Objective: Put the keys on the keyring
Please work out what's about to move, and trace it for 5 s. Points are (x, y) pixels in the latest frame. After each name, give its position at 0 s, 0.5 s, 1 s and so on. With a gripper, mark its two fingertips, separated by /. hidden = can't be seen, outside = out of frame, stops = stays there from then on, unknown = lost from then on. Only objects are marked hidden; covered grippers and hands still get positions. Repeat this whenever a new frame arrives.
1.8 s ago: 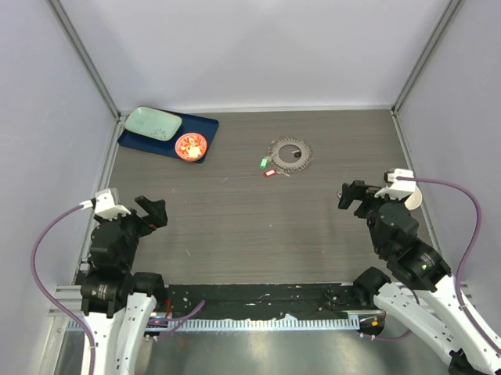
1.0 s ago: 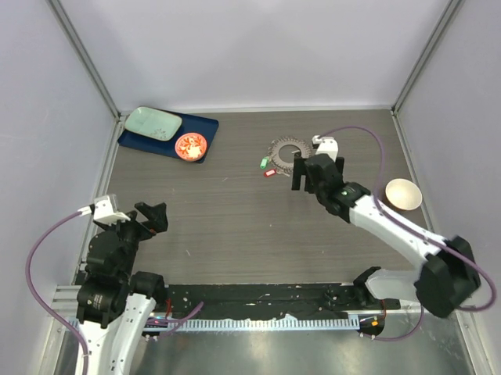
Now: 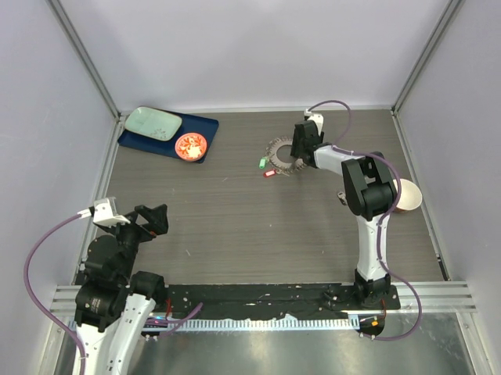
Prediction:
large metal keyring with tags: (287, 155) (271, 189) (258, 217) stops
robot's left gripper: (137, 211)/(164, 204) (137, 211)/(164, 204) (138, 212)/(165, 204) (138, 212)/(165, 204) (138, 212)/(165, 204) (139, 212)/(166, 204) (139, 212)/(166, 204) (139, 212)/(166, 204) (140, 212)/(167, 205) (140, 212)/(167, 204) (150, 209)/(176, 205)
robot's right gripper: (297, 150)/(311, 152) (283, 177)/(290, 175) (266, 205)/(280, 196) (275, 216)/(287, 210) (276, 227)/(281, 225) (271, 235)/(275, 233) (269, 235)/(273, 232) (262, 239)/(267, 235) (259, 239)/(263, 235) (260, 239)/(263, 237) (268, 235)/(268, 235)

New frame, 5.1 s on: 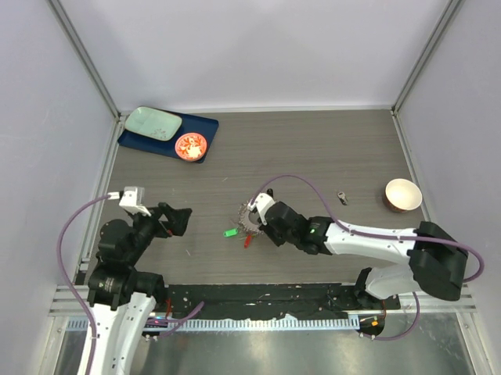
large metal keyring with tags: (257, 216) (266, 229) (271, 234) (271, 236) (272, 239) (272, 240) (272, 241) (272, 241) (273, 237) (268, 234) (258, 231)
robot's left gripper: (165, 207)/(190, 208) (200, 206)/(216, 213) (214, 199)/(227, 211) (246, 199)/(257, 223) (262, 214)/(263, 229) (268, 219)/(268, 230) (271, 222)/(271, 229) (272, 224)/(272, 228) (273, 227)/(273, 227) (266, 221)/(266, 221) (255, 220)/(255, 220)
robot's right gripper: (269, 230)/(269, 230) (270, 220)/(270, 220) (277, 226)/(277, 226) (280, 220)/(280, 220) (277, 226)/(277, 226) (273, 228)/(273, 228) (273, 229)/(273, 229) (274, 228)/(274, 228) (275, 227)/(275, 227) (269, 230)/(280, 206) (279, 198)/(303, 180)

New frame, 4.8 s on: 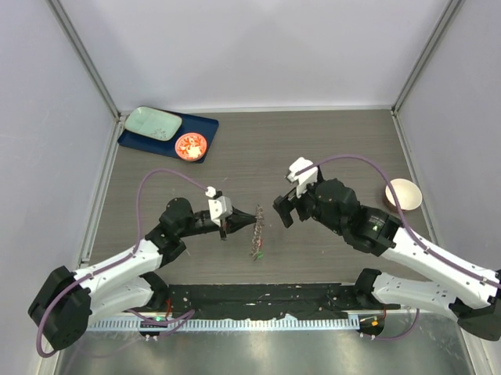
large metal keyring with tags: (258, 231) (258, 229) (261, 234) (261, 237) (259, 234) (257, 232) (258, 235) (257, 237) (262, 235) (266, 238) (266, 240)
robot's left gripper: (256, 219)/(256, 219) (257, 218)/(257, 219) (258, 219)/(258, 219) (260, 228)/(260, 228) (255, 221)/(255, 221) (255, 219)/(255, 219) (255, 222)/(255, 223) (257, 225)/(257, 225) (255, 221)/(257, 232) (259, 223)/(260, 234) (263, 228)/(264, 234)
robot's right gripper: (275, 205)/(298, 184) (267, 221)/(284, 202) (263, 224)/(279, 205) (267, 212)/(286, 196) (266, 218)/(276, 205) (261, 224)/(263, 217) (259, 225)/(260, 221) (259, 227)/(259, 227) (264, 227)/(264, 227) (269, 229)/(269, 229) (269, 231)/(269, 231)

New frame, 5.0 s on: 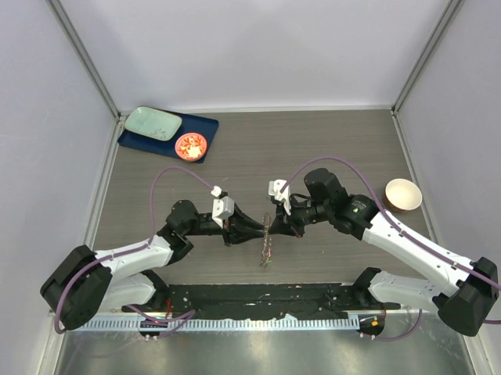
large metal keyring with tags: (266, 240) (267, 241) (266, 241) (260, 241) (257, 239) (257, 237) (257, 236) (255, 235) stops
robot's left gripper: (264, 228)/(264, 234) (265, 229)/(265, 234) (266, 232)/(266, 233) (261, 232)/(261, 232) (256, 231)/(256, 231) (256, 229)/(257, 229) (256, 227)/(256, 227) (251, 224)/(251, 225) (247, 221)/(247, 221) stops
robot's right gripper: (269, 231)/(269, 231) (269, 233)/(269, 233) (269, 234)/(269, 234) (267, 232)/(271, 212) (289, 189)/(311, 182) (328, 180)/(348, 185) (337, 190)/(350, 193) (339, 189)/(349, 188) (336, 195)/(341, 194) stops

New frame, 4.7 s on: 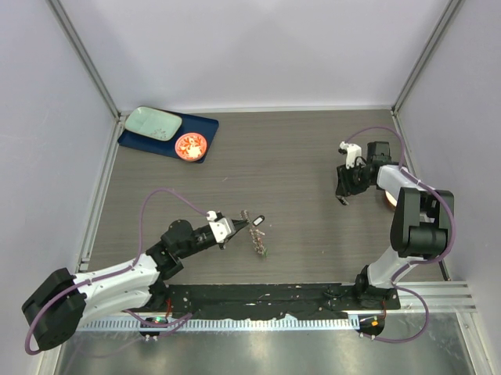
large metal keyring with tags: (254, 233) (254, 233) (254, 233) (254, 233) (256, 236) (257, 240) (258, 244) (263, 243) stops
small key with black tag: (342, 198) (342, 198) (342, 198) (341, 198) (325, 191) (295, 204) (279, 223) (276, 232) (273, 234) stops
robot's left gripper: (248, 222)/(248, 222) (248, 222)/(248, 222) (248, 222)/(248, 222) (248, 222)/(248, 223) (252, 228)/(252, 228) (255, 235)/(255, 235) (256, 236)/(256, 236) (261, 233)/(261, 233) (262, 233)/(262, 233) stops
robot's right gripper: (337, 193)/(343, 191) (336, 193)/(341, 190) (336, 195)/(340, 194) (337, 195)/(337, 195) (323, 184)/(323, 184) (296, 202)/(296, 202) (282, 219)/(282, 219) (279, 230)/(279, 230) (277, 231)/(277, 231) stops

